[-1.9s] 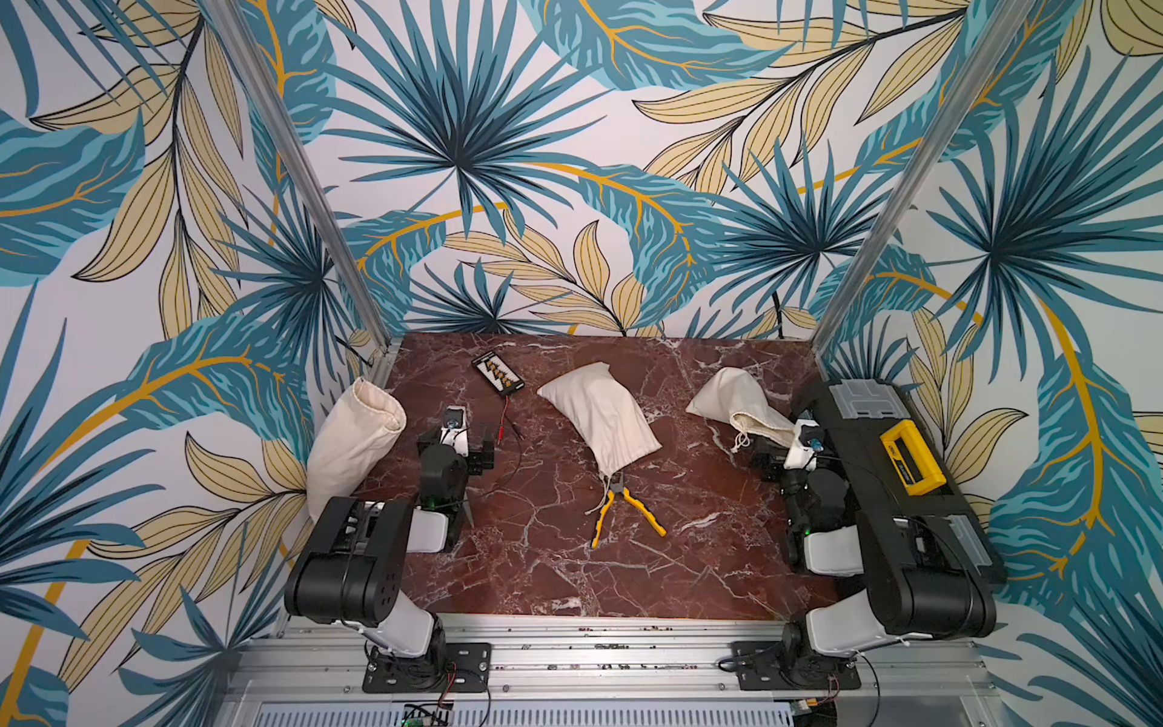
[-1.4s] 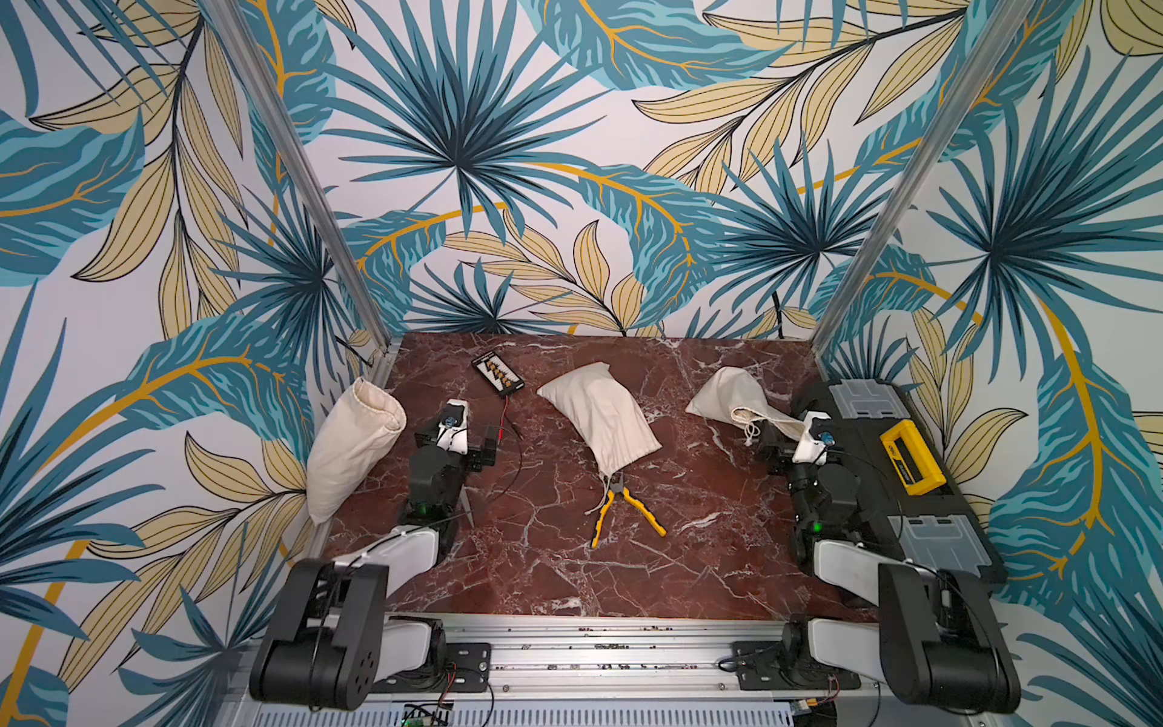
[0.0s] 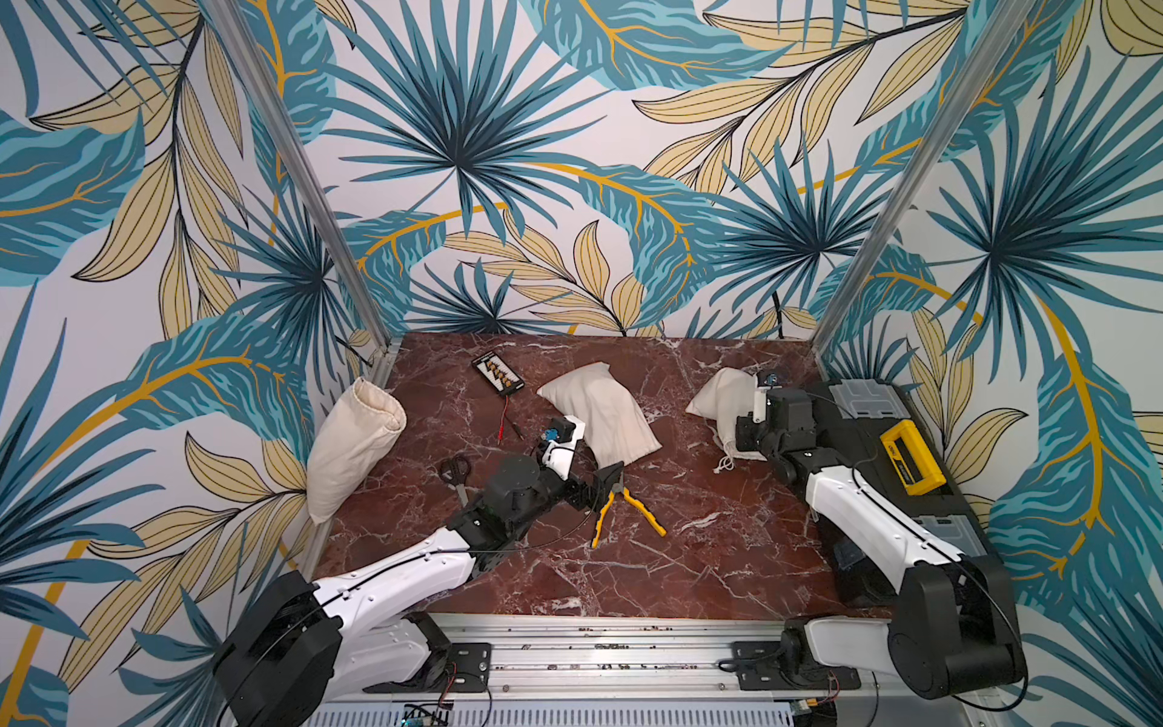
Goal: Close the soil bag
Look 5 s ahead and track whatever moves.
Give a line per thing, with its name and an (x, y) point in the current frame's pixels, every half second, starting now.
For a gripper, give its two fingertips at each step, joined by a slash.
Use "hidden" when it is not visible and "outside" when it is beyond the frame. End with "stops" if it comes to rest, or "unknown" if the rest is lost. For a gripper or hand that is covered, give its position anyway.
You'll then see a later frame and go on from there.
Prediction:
small cream drawstring bag: (730, 407) (730, 407) (730, 407) (730, 407) (729, 405) (722, 422) (719, 424) (716, 427) (716, 427) (704, 430) (692, 436)
robot's left gripper: (584, 439)/(622, 464) (586, 440)/(623, 465) (584, 438)/(623, 465) (589, 444)/(625, 473) (591, 443)/(627, 472) (614, 441)/(647, 478) (661, 420)/(680, 446) (670, 439)/(676, 449) (673, 432)/(677, 437) (656, 420)/(656, 420) (654, 413)/(654, 413)
robot's right gripper: (748, 416)/(750, 416) (740, 422)/(741, 422) (732, 416)/(765, 414) (764, 451)/(804, 433) (757, 423)/(758, 423) (723, 397)/(724, 396) (709, 402)/(710, 402) (710, 405)/(711, 405) (710, 406)/(711, 405) (717, 418)/(718, 418) (693, 422)/(717, 406)

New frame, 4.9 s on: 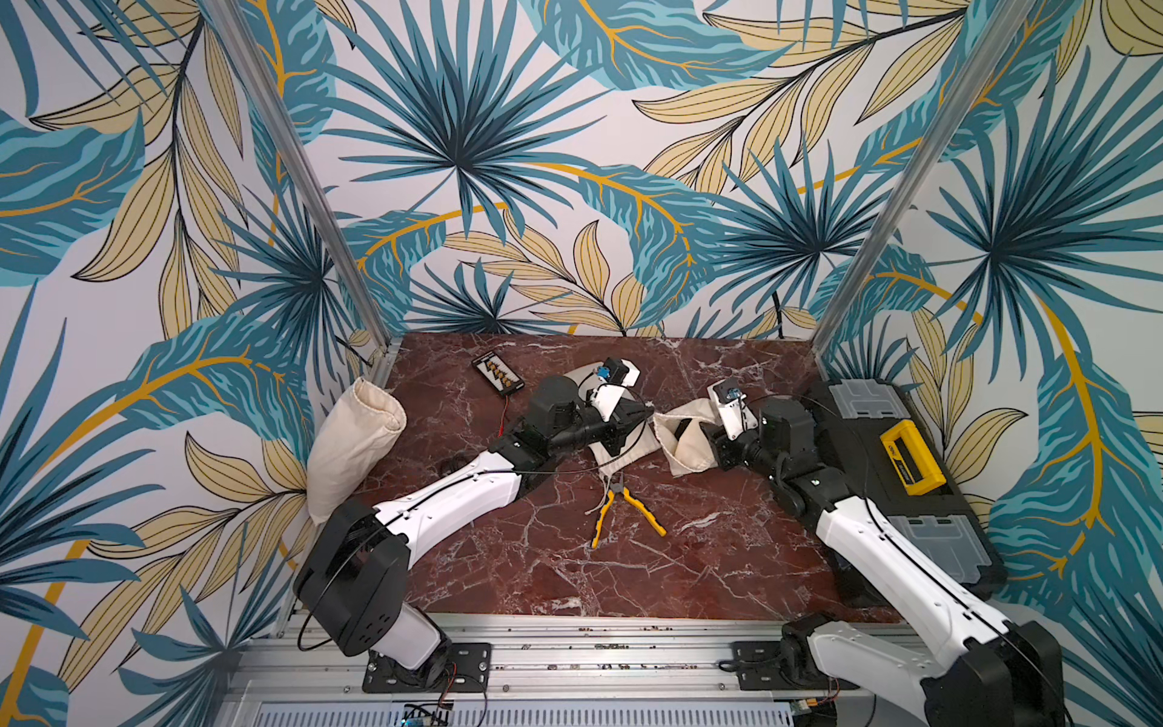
robot's left gripper: (653, 411)/(653, 411) (656, 418)/(656, 418) (650, 417)/(650, 417) (611, 394)/(611, 394) (600, 382)/(600, 382) (605, 380)/(605, 380) (578, 401)/(578, 401) (538, 358)/(538, 358) (613, 395)/(633, 410) (634, 417)/(653, 433) (650, 416)/(664, 430)
robot's right gripper: (700, 424)/(719, 413) (666, 422)/(689, 405) (651, 431)/(676, 407) (667, 422)/(672, 418) (657, 429)/(680, 412) (609, 413)/(628, 393) (673, 412)/(676, 409) (745, 397)/(749, 397) (687, 369)/(690, 367) (659, 409)/(661, 406) (658, 410)/(660, 408)

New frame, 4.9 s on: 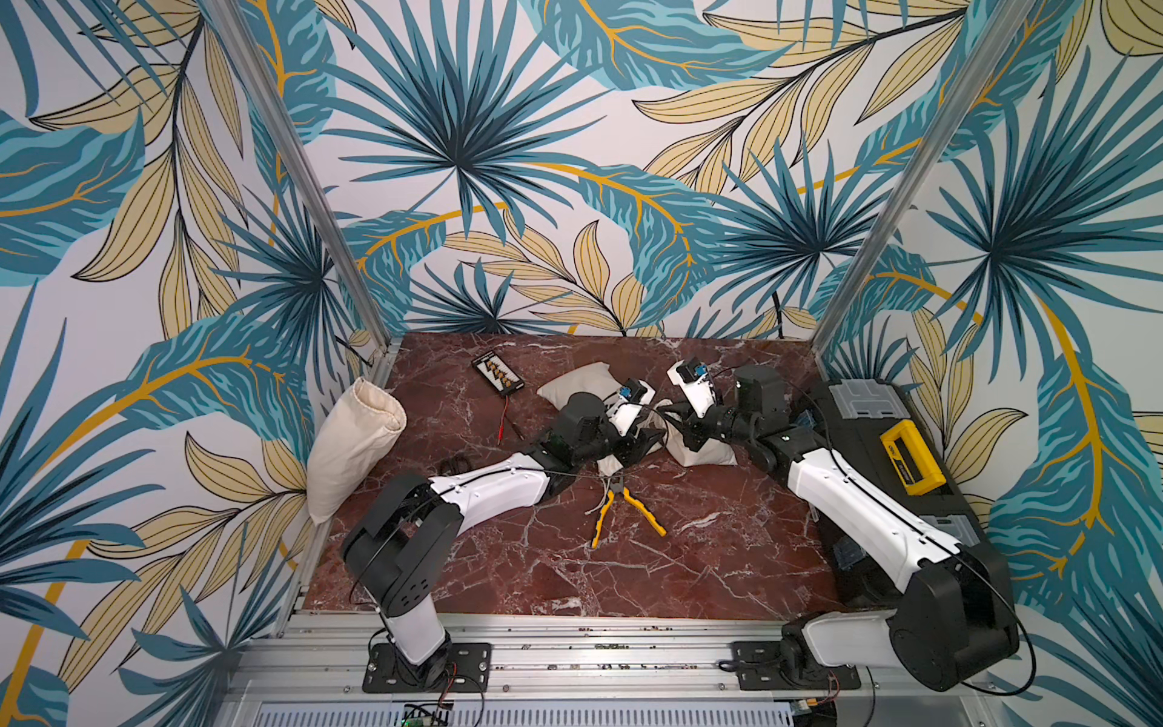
small cream drawstring bag: (700, 438) (696, 442) (688, 442) (683, 442) (681, 444) (681, 447) (680, 447) (676, 448) (655, 446) (594, 448) (594, 446)
medium cream drawstring bag: (602, 414) (602, 414) (598, 413) (596, 413) (596, 413) (596, 413) (596, 413) (596, 413) (590, 412) (565, 409) (565, 409)
robot's left gripper: (649, 417)/(664, 432) (648, 420)/(648, 420) (634, 422)/(634, 422) (636, 420)/(636, 420) (629, 417)/(629, 417) (629, 418)/(629, 418) (611, 421)/(611, 421) (603, 420)/(603, 420) (581, 407)/(581, 407) (586, 400)/(586, 400) (579, 397)/(579, 397)
robot's right gripper: (657, 410)/(660, 407) (675, 418)/(678, 415) (666, 426)/(681, 414) (632, 415)/(650, 396) (634, 427)/(650, 406) (624, 415)/(630, 405) (635, 419)/(636, 417) (633, 416)/(637, 412) (699, 421)/(703, 419) (690, 426)/(709, 417) (592, 439)/(609, 410)

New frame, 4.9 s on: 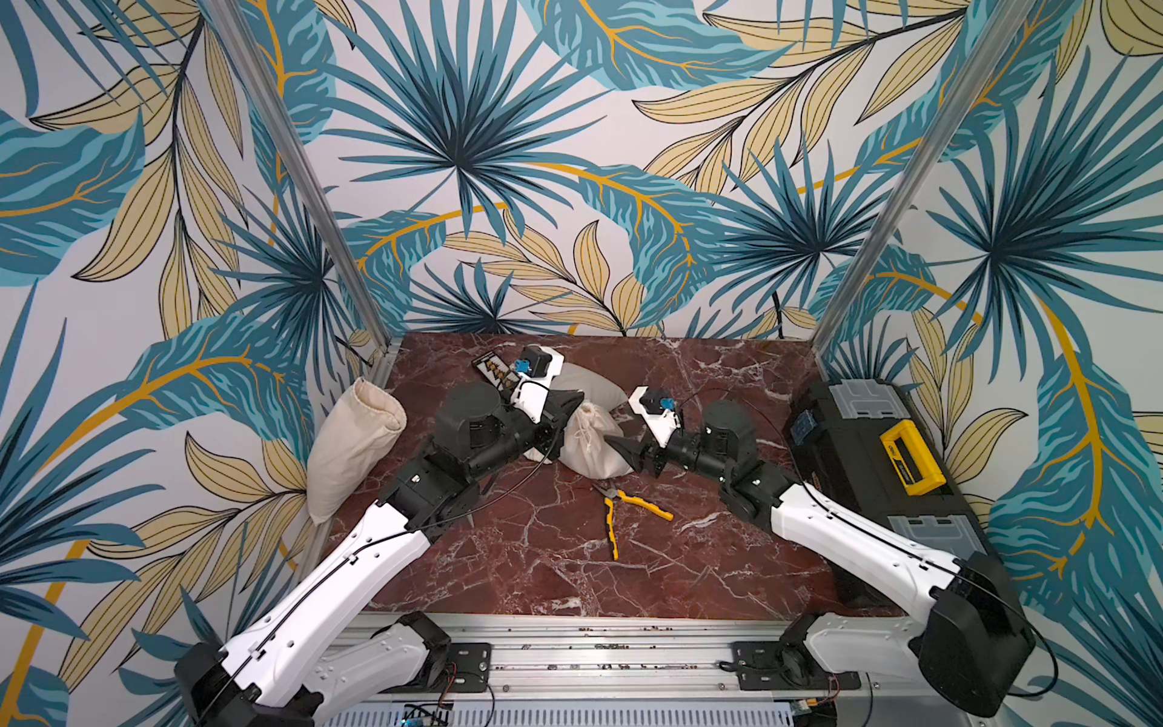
small cream drawstring bag: (594, 445) (592, 447) (592, 447) (648, 423) (703, 398) (776, 386) stops
medium cream drawstring bag: (565, 409) (565, 409) (565, 409) (565, 409) (565, 409) (565, 409) (565, 409) (566, 410) (569, 416) (578, 416) (590, 427)
robot's left gripper: (581, 395)/(581, 395) (582, 402)/(582, 402) (576, 411)/(576, 411) (575, 422)/(575, 422) (587, 387)/(600, 395) (497, 398)/(533, 402) (464, 453)/(499, 456) (487, 455)/(489, 455) (526, 404)/(526, 404) (559, 410)/(559, 410) (549, 414)/(549, 414)
robot's right gripper: (605, 437)/(624, 410) (572, 414)/(586, 391) (584, 401)/(587, 396) (589, 411)/(593, 406) (677, 320)/(680, 319) (752, 348)/(755, 347) (727, 410)/(753, 407) (732, 395)/(765, 390) (621, 431)/(643, 408) (565, 415)/(583, 384) (601, 403)/(604, 400)

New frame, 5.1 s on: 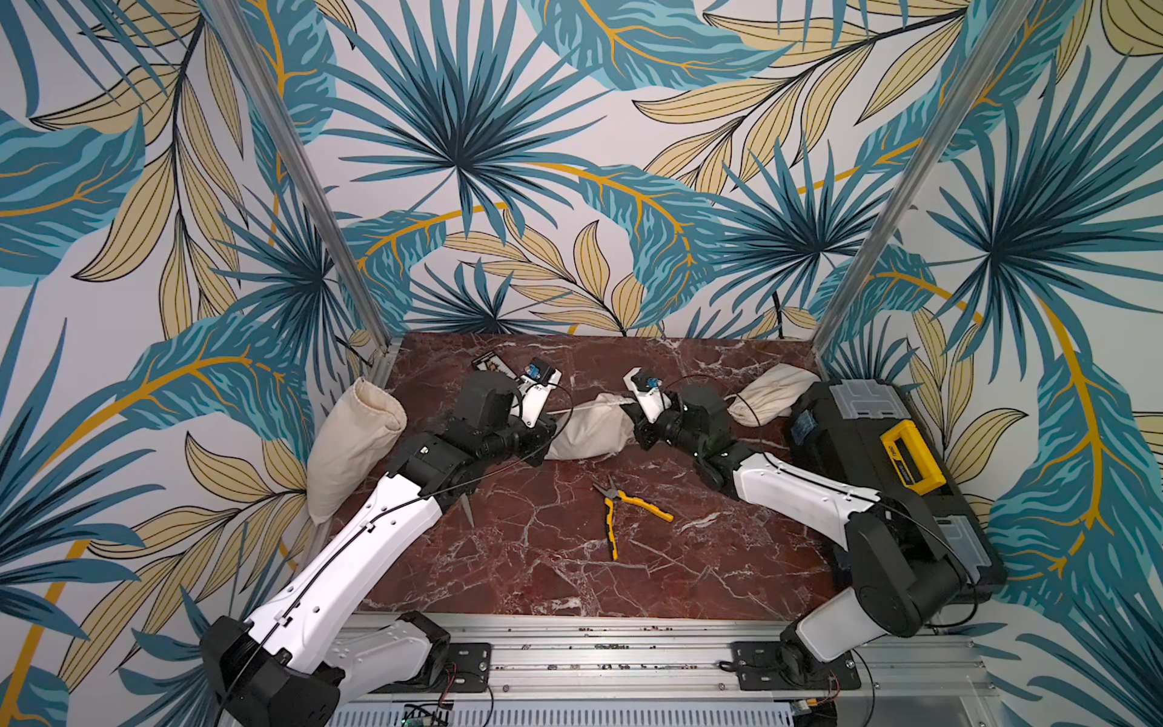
medium cream drawstring bag: (592, 429) (609, 445) (609, 458) (610, 457) (626, 440) (656, 396) (658, 423) (656, 413) (650, 433) stops
robot's left gripper: (551, 419)/(551, 419) (552, 413)/(552, 413) (555, 413)/(555, 413) (554, 424)/(554, 424) (565, 410)/(565, 410) (561, 366)/(561, 366) (567, 410)/(567, 410) (563, 409)/(563, 409) (567, 409)/(567, 409) (556, 418)/(556, 418) (543, 420)/(543, 420)
robot's right gripper: (623, 402)/(626, 399) (631, 419)/(649, 403) (567, 418)/(584, 394) (621, 413)/(622, 412) (633, 383)/(636, 381) (636, 348)/(638, 346) (656, 399)/(660, 395) (661, 402)/(682, 391) (611, 405)/(631, 387) (641, 406)/(645, 403) (644, 410)/(647, 407)

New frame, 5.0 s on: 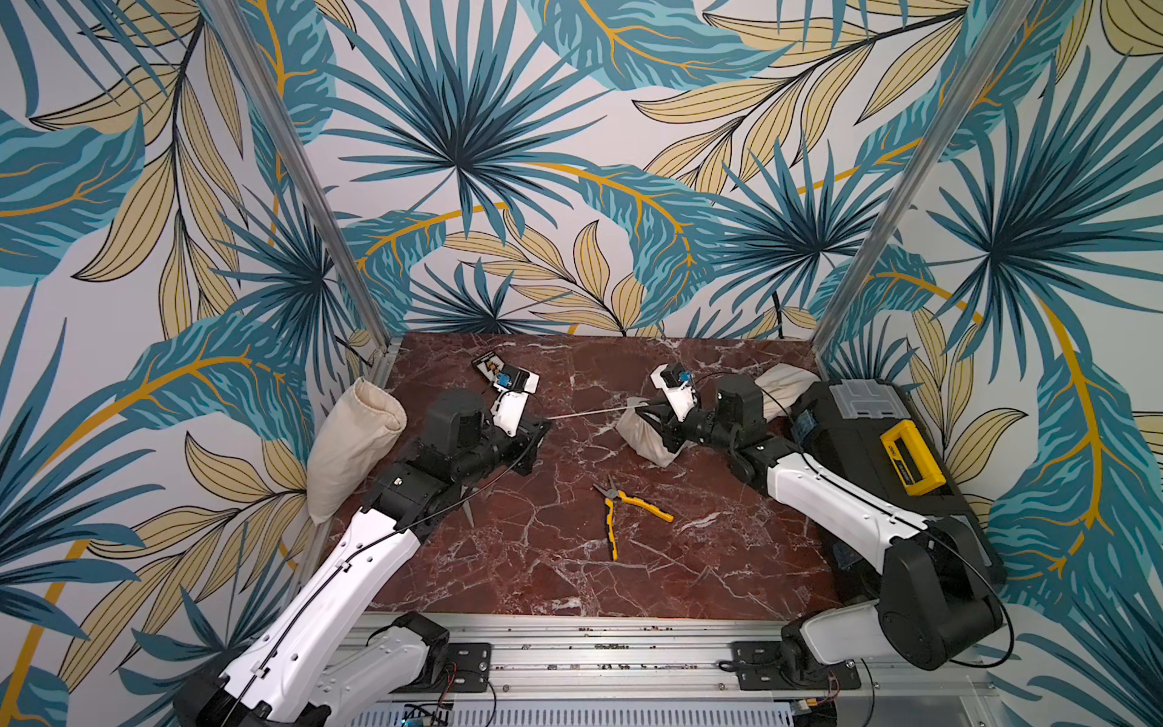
medium cream drawstring bag: (649, 433) (667, 400) (700, 380) (692, 387) (654, 385) stops
large cream cloth bag: (353, 443) (353, 443) (353, 443) (353, 443) (353, 443) (408, 434) (546, 410) (617, 429) (610, 434) stops
robot's left gripper: (543, 420)/(543, 420) (583, 383)/(583, 383) (623, 367)/(625, 368) (455, 346)/(510, 352) (354, 406)/(408, 400) (382, 379)/(382, 379) (534, 308)/(534, 308) (609, 398)/(609, 398) (620, 393)/(621, 393) (624, 398)/(624, 399) (614, 398)/(614, 398)
robot's right gripper: (644, 410)/(647, 407) (679, 345)/(682, 343) (718, 340)/(723, 338) (718, 404)/(745, 400) (733, 392)/(771, 387) (733, 392)/(770, 387) (726, 397)/(761, 392) (681, 416)/(708, 401) (649, 400)/(668, 375) (640, 397)/(650, 381) (649, 382)/(649, 382)

